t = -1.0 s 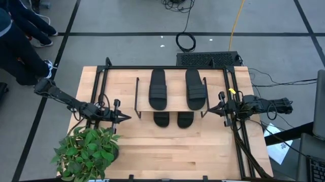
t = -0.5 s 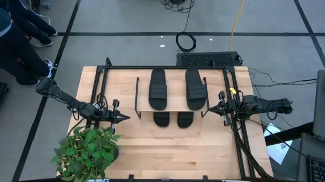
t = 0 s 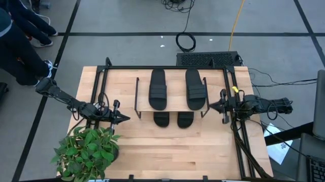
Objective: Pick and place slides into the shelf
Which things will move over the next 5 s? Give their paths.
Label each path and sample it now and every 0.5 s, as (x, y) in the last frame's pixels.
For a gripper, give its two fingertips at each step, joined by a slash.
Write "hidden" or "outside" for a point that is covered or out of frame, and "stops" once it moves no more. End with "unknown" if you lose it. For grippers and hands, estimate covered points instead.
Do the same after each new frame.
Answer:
robot's right gripper: (208, 107)/(208, 107) (212, 91)/(212, 91) (210, 93)/(210, 93) (208, 94)/(208, 94) (206, 95)/(206, 95) (203, 97)/(203, 97) (202, 97)/(202, 97) (207, 94)/(207, 94) (208, 104)/(208, 104) (206, 113)/(206, 113) (206, 116)/(206, 116)

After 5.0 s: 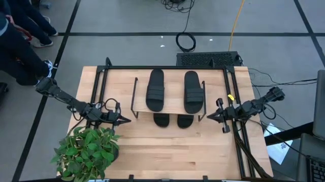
robot's left gripper: (131, 122)/(131, 122) (131, 122)/(131, 122) (132, 119)/(132, 119) (131, 123)/(131, 123) (132, 113)/(132, 113) (125, 112)/(125, 112) (126, 116)/(126, 116) stops
robot's right gripper: (206, 116)/(206, 116) (208, 126)/(208, 126) (207, 124)/(207, 124) stops

